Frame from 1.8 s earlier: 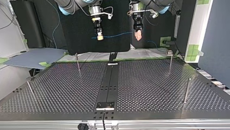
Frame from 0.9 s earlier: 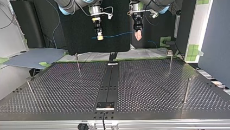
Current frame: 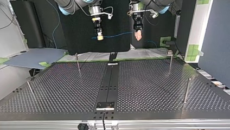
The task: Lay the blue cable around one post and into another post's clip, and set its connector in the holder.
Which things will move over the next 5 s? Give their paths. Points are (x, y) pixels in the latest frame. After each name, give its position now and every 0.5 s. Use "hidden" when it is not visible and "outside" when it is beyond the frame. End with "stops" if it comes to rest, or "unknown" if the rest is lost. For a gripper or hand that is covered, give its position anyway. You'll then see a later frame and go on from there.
robot's right gripper: (100, 38) (100, 38) (100, 38) (100, 38) (100, 38) (100, 38) (100, 38) (100, 38) (100, 38) (103, 34) (103, 34)

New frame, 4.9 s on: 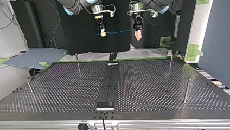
blue cable: (127, 31) (126, 31) (125, 30) (124, 34) (123, 45) (126, 52) (130, 58) (141, 60) (148, 63) (155, 67) (158, 69)
robot's left gripper: (138, 35) (134, 28) (133, 28) (131, 37) (136, 49) (145, 59) (156, 65) (175, 70) (185, 71) (199, 79) (211, 85)
robot's right gripper: (103, 34) (103, 34) (103, 33) (97, 36) (95, 46) (90, 55) (85, 57) (92, 53) (96, 55) (101, 57) (105, 61)

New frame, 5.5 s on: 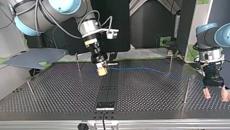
blue cable: (159, 71) (155, 77) (150, 79) (147, 77) (144, 75) (141, 79) (139, 74) (138, 70) (136, 69) (137, 69) (139, 70)
robot's left gripper: (215, 92) (207, 96) (201, 92) (196, 88) (193, 87) (191, 88) (190, 88) (190, 88) (189, 88) (189, 88) (191, 89)
robot's right gripper: (103, 70) (94, 77) (85, 77) (77, 69) (67, 65) (58, 61) (59, 51) (56, 43) (53, 38) (50, 44) (59, 49)

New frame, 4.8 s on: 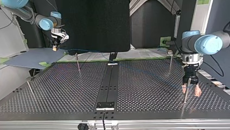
blue cable: (138, 70) (139, 70) (139, 70) (140, 70) (142, 69) (142, 67) (143, 67) (144, 67) stops
robot's left gripper: (191, 89) (190, 89) (189, 89) (191, 87) (191, 85) (193, 85) (199, 89) (201, 93) (201, 96) (198, 97) (194, 93)
robot's right gripper: (56, 48) (62, 48) (61, 50) (63, 50) (67, 50) (68, 50) stops

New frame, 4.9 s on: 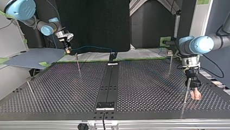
robot's left gripper: (194, 93) (190, 90) (192, 87) (195, 83) (199, 86) (197, 85) (196, 84) (197, 82) (197, 80) (191, 72) (197, 75)

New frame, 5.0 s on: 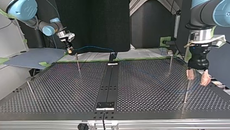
robot's left gripper: (197, 75) (196, 79) (195, 82) (203, 85) (218, 88) (219, 89) (205, 84) (200, 80) stops

